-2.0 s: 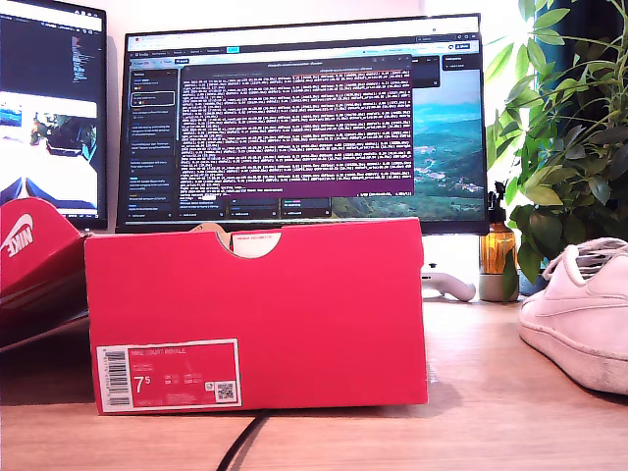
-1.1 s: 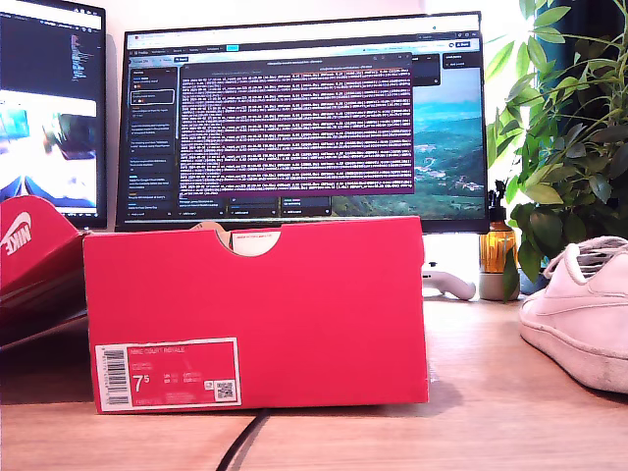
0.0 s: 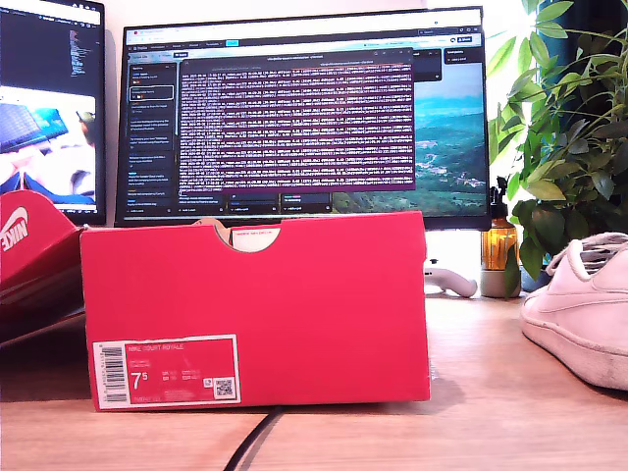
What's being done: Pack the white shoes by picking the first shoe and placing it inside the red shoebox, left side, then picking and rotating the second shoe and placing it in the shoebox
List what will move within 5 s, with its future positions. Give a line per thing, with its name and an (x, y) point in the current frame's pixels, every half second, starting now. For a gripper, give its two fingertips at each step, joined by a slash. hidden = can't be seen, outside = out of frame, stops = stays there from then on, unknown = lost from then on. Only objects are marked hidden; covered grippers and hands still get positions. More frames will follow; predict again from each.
red shoebox: (245, 310) (245, 310) (245, 310) (245, 310) (245, 310) (245, 310) (245, 310) (245, 310) (242, 305) (228, 292) (221, 311)
white shoe: (591, 314) (591, 314) (591, 314) (591, 314) (591, 314) (567, 260) (469, 153) (327, 122) (258, 202) (224, 249) (209, 278)
right gripper: outside outside (571, 161)/(585, 161) (571, 187)/(588, 178) (578, 287)/(620, 280) (526, 256)/(564, 251) (414, 145)/(442, 147) (274, 101)/(303, 106) (203, 183)/(233, 189) (176, 229)/(207, 237) (191, 247)/(213, 254)

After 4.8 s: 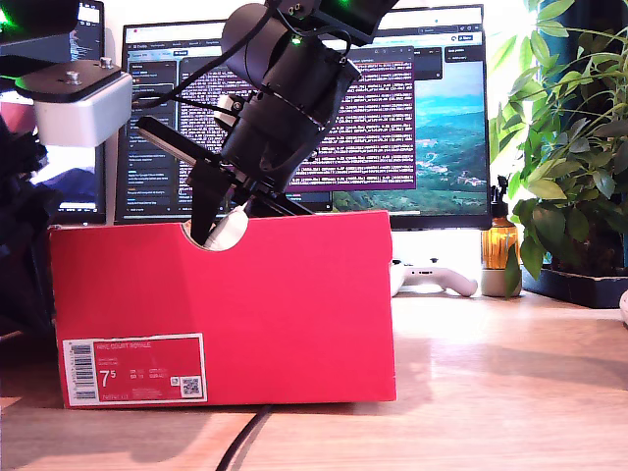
white shoe: (211, 275) (206, 284) (201, 291) stops
white shoe: (626, 309) (626, 309) (626, 309) (626, 309) (626, 309) (626, 309) (626, 309) (626, 309) (619, 300) (582, 252) (542, 162)
right gripper: (196, 251)/(214, 255) (184, 241)/(212, 252) (209, 207)/(250, 224) (403, 123)/(463, 120) (462, 158)/(502, 154) outside outside outside outside outside outside

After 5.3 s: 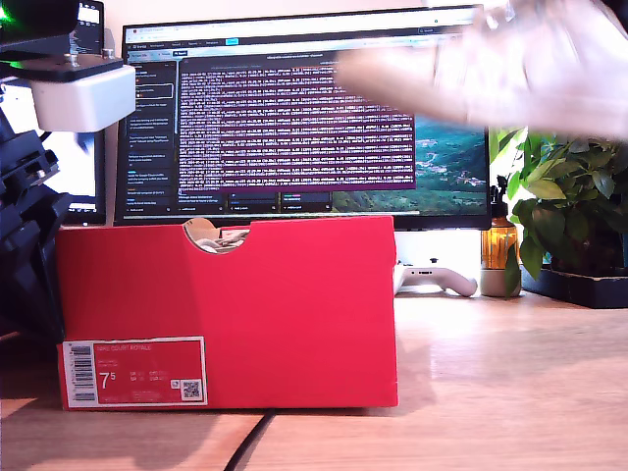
red shoebox: (226, 313) (226, 313) (226, 313) (226, 313) (226, 313) (231, 313) (238, 315) (240, 317) (240, 318) (240, 319) (235, 319)
white shoe: (515, 71) (358, 10) (314, 135) (309, 191) (319, 223) (330, 234) (344, 239) hidden hidden hidden hidden
left gripper: (58, 344)/(64, 337) (58, 344)/(64, 337) (58, 344)/(65, 337) (58, 344)/(65, 337) (62, 346)/(69, 338) (66, 347)/(72, 339) (70, 347)/(77, 339) (72, 348)/(79, 339) (73, 348)/(80, 339) (72, 350)/(79, 341) (63, 356)/(72, 346)
right gripper: outside outside (351, 103)/(361, 98) (336, 172)/(345, 167) (335, 202)/(345, 197) (345, 212)/(353, 206) (357, 216)/(365, 209) (364, 214)/(371, 207) (366, 210)/(373, 202) (371, 205)/(378, 198) (389, 197)/(395, 193)

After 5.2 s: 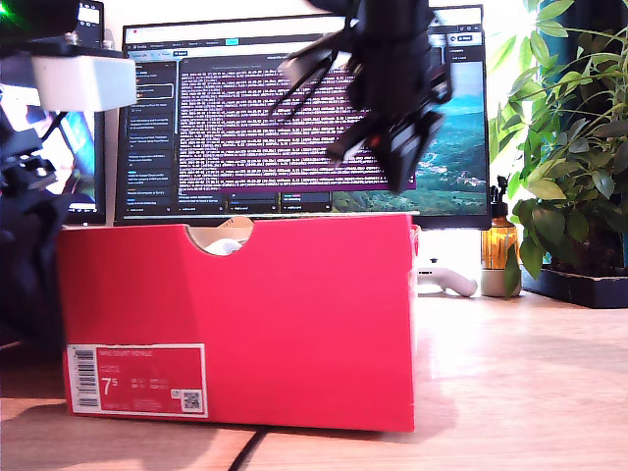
left gripper: (59, 358)/(69, 348) outside (90, 165)/(98, 157) (64, 163)/(70, 159) (43, 162)/(48, 160) outside outside outside outside outside outside
right gripper: (395, 193)/(401, 190) (495, 215)/(499, 212) (539, 144)/(545, 141) (571, 135)/(578, 136) (598, 128)/(604, 132) outside outside outside outside outside outside

